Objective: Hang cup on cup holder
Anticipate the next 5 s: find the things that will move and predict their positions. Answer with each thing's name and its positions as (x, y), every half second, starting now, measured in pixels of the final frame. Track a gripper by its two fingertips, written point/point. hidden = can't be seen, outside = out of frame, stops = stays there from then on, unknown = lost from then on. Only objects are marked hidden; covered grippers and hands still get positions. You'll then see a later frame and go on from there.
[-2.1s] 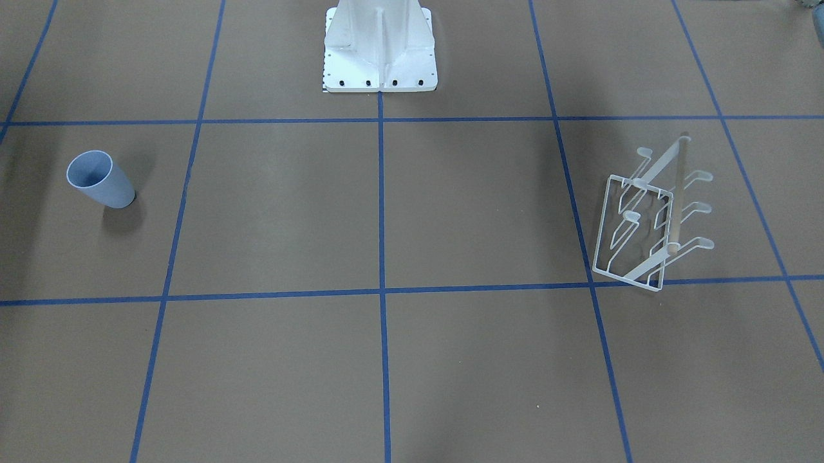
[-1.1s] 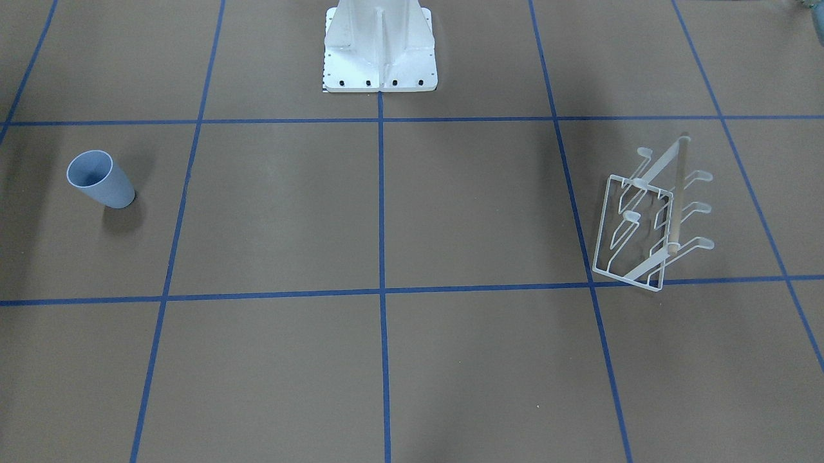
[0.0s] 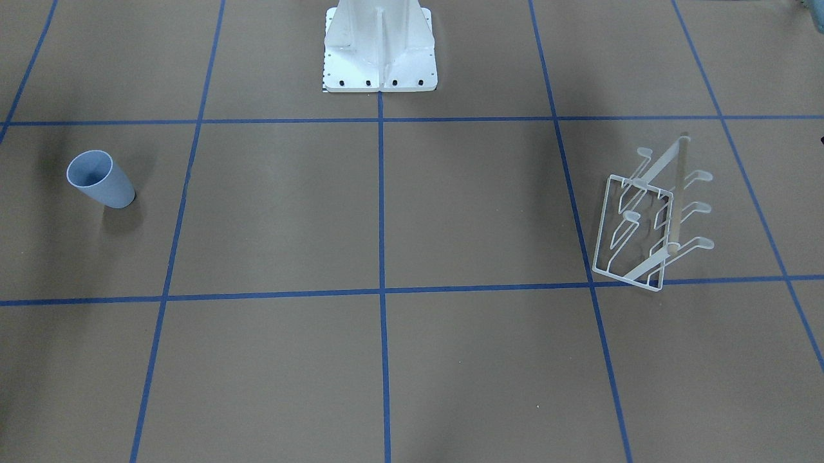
light blue cup: (102, 180) (102, 180) (102, 180) (102, 180) (102, 180) (107, 180) (112, 180) (124, 176) (171, 150) (218, 123) (265, 69)
robot's left gripper: outside/(819, 144) outside/(819, 144) outside/(819, 145) outside/(818, 145) outside/(818, 145) outside/(819, 145) outside/(819, 146) outside outside/(811, 188) (704, 189)/(667, 169) (584, 134)/(564, 98)
robot's right gripper: outside (26, 164)/outside (58, 162)/(7, 184) (82, 164)/(33, 185) (93, 171)/(46, 192) (91, 179)/(62, 192) (83, 185)/(81, 186) (94, 187)/(92, 188) (141, 182)/(139, 183) (189, 127)/(188, 129) (233, 50)/(233, 53)

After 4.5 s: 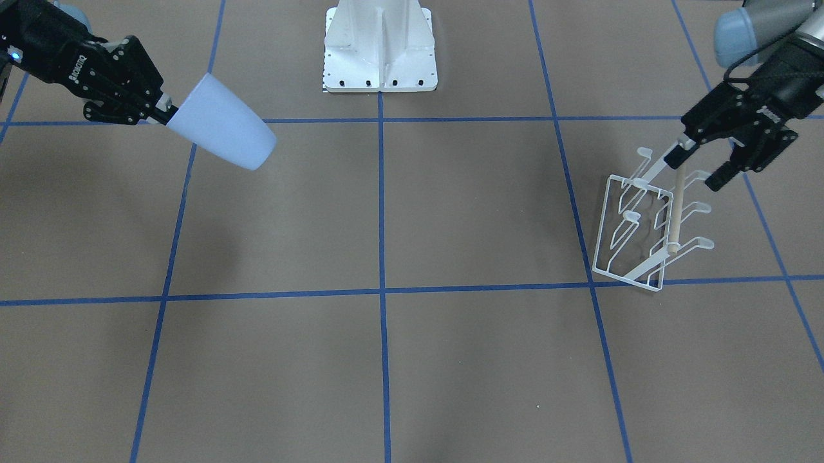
light blue cup: (220, 122) (267, 66) (313, 11) hidden hidden hidden (358, 0) (359, 0) hidden hidden hidden
robot's left gripper: (698, 187)/(661, 166) (580, 132)/(561, 95) (477, 71)/(477, 23) (403, 26)/outside (394, 19)/outside (383, 12)/outside (379, 3)/outside outside outside outside outside
robot's right gripper: (191, 124)/(190, 125) (235, 47)/(234, 50) outside outside outside outside outside outside outside outside/(327, 9) outside/(310, 29)

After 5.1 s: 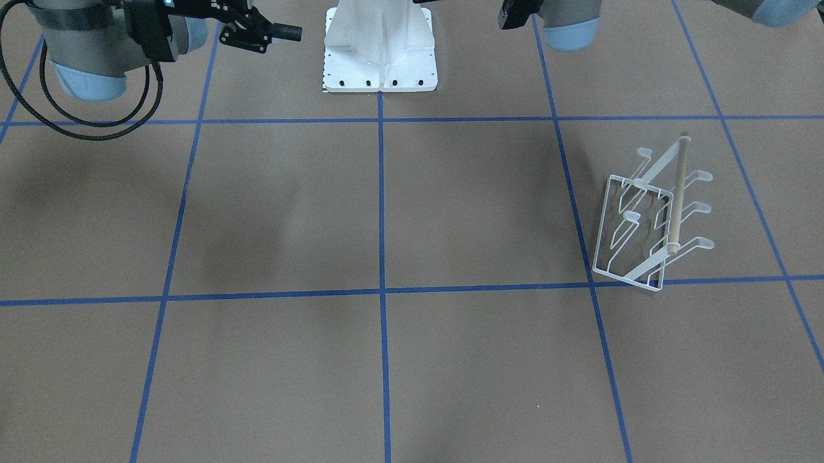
light blue cup: hidden hidden hidden (597, 158) (621, 177) (645, 195) (655, 206) (651, 208) (643, 214) (627, 225) (620, 230)
robot's left gripper: outside (448, 61)/(442, 27) (551, 131)/(533, 107) (649, 153)/(619, 138) (704, 159)/(661, 153) (695, 185)/(650, 183) (683, 199)/(639, 197) (675, 200)/(633, 199) (676, 202)/(634, 200) (668, 204)/(627, 203) (677, 200)/(623, 198)
robot's right gripper: outside/(304, 34) (224, 54)/(220, 109) (70, 196)/(37, 235) outside outside outside outside stops

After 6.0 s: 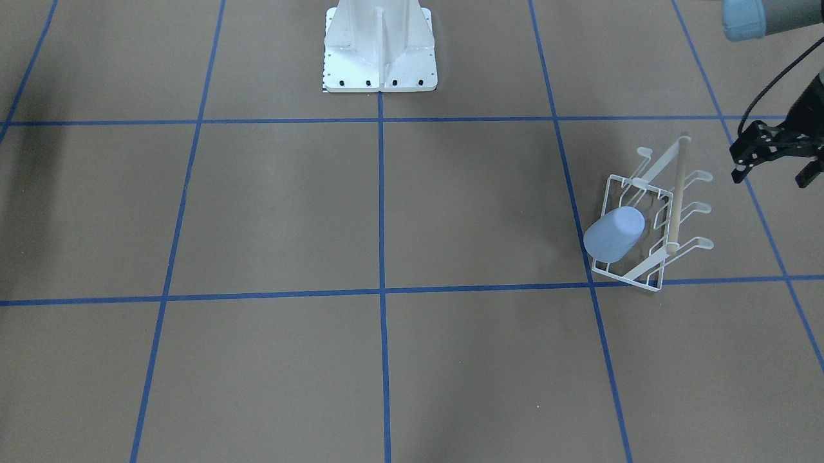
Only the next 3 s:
robot's left gripper: (789, 184)/(731, 180) outside outside outside stops

